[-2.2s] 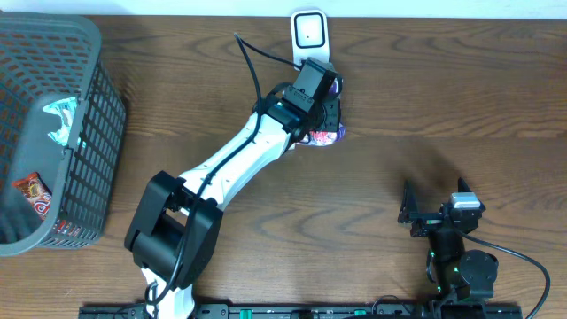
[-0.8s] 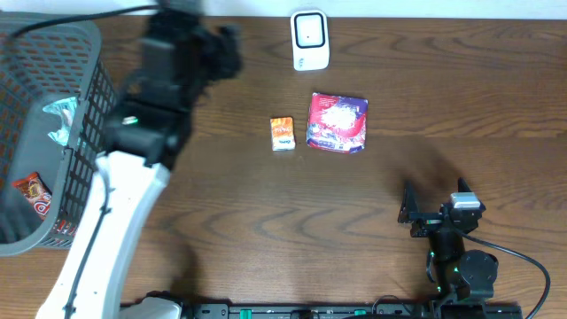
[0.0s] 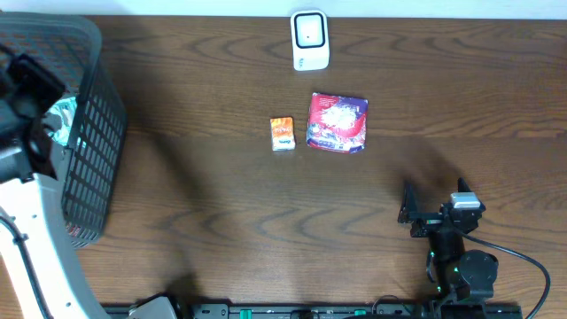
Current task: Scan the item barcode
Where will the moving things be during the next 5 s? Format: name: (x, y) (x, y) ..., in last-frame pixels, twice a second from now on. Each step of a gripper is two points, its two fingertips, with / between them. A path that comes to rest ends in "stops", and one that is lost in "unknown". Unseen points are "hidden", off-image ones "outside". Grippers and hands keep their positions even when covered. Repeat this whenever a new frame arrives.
teal packet: (63, 121) (63, 121) (63, 121) (63, 121) (65, 121) (65, 123) hidden (32, 43) (147, 33) (265, 71) (298, 108)
robot's left gripper: (2, 97)/(32, 69) outside/(16, 139) outside/(23, 124) (37, 137)/(61, 120) (55, 134)/(82, 121) (58, 144)/(77, 136) (63, 142)/(67, 140) (9, 63)/(13, 59) (189, 42)/(193, 41) (268, 93)/(273, 93) (292, 124)/(296, 124)

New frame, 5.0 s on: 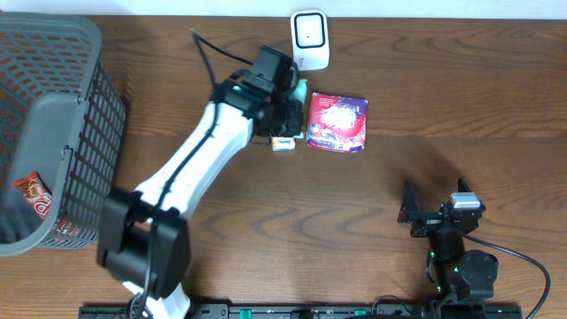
teal packet: (298, 108) (300, 116) (301, 125) (303, 131) stops
robot's left gripper: (292, 124)/(296, 124) (297, 133)/(302, 134) (310, 139)/(325, 141) (277, 87)/(318, 92) (129, 43)/(182, 30) outside/(46, 60) outside outside/(28, 163) (21, 215)/(52, 188) (31, 221)/(59, 194) (32, 221)/(58, 194)

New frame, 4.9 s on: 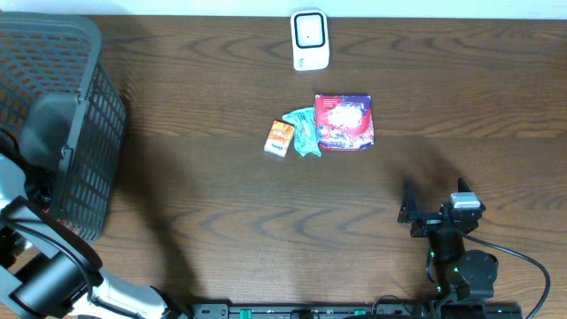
red candy bar: hidden hidden (27, 156) (97, 116) (215, 50) (262, 86) (264, 100) (256, 120) (253, 130) stops
robot's left gripper: (27, 221)/(53, 193) (49, 210)/(54, 205) (38, 187)/(39, 185) (38, 54)/(39, 53) (231, 61)/(233, 61) (270, 95)/(272, 95) (263, 107)/(265, 107) (250, 124)/(253, 124) (242, 127)/(259, 127) (204, 120)/(252, 119) (171, 145)/(220, 135)

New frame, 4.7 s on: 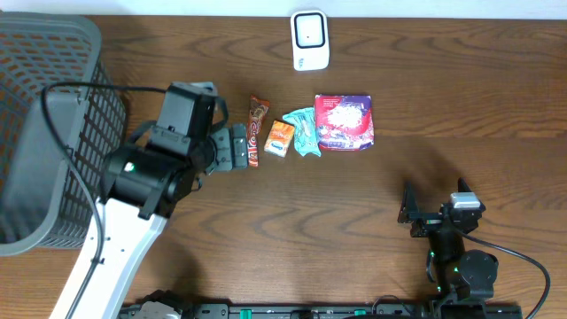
robot's left gripper: (190, 140)/(241, 140) (149, 155)/(196, 135) (147, 159)/(194, 138) stops
robot's right gripper: (407, 182)/(455, 180) (407, 182)/(455, 180) (407, 182)/(455, 180) (407, 182)/(455, 180) (407, 182)/(456, 179) (389, 190)/(403, 180) (420, 173)/(446, 158) (391, 115)/(433, 124) (362, 104)/(395, 116) (356, 112)/(378, 121) (356, 125)/(356, 125)

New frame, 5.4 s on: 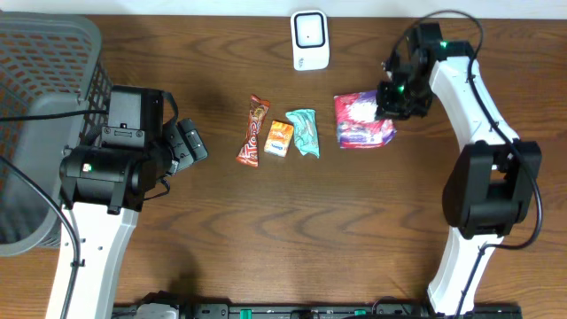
purple and red soft pack: (364, 119) (390, 120) (366, 123) (339, 126) (329, 127) (329, 127) (334, 126) (342, 124) (347, 123) stops
robot's right gripper: (380, 116)/(380, 116) (404, 105)/(404, 105) (348, 118)/(367, 113) (303, 122)/(330, 115) (320, 99)/(349, 96) (304, 108)/(305, 108) (313, 126)/(313, 126) (329, 124)/(329, 124) (322, 121)/(327, 121) (334, 91)/(346, 91) (333, 123)/(341, 123)

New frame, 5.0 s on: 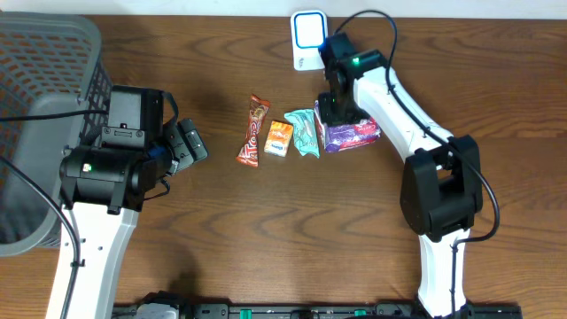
purple and red soft pack: (347, 123) (351, 136) (353, 141) (353, 140) (353, 140) (356, 139) (360, 136) (364, 134) (343, 132) stops
robot's right gripper: (333, 123)/(341, 123) (343, 152)/(349, 152) (338, 130)/(370, 127) (382, 112)/(414, 117) (364, 138)/(382, 142) (378, 133)/(378, 133) (406, 111)/(406, 111) (355, 122)/(370, 119) (326, 108)/(353, 105) (363, 114)/(388, 116) (359, 126)/(375, 133)

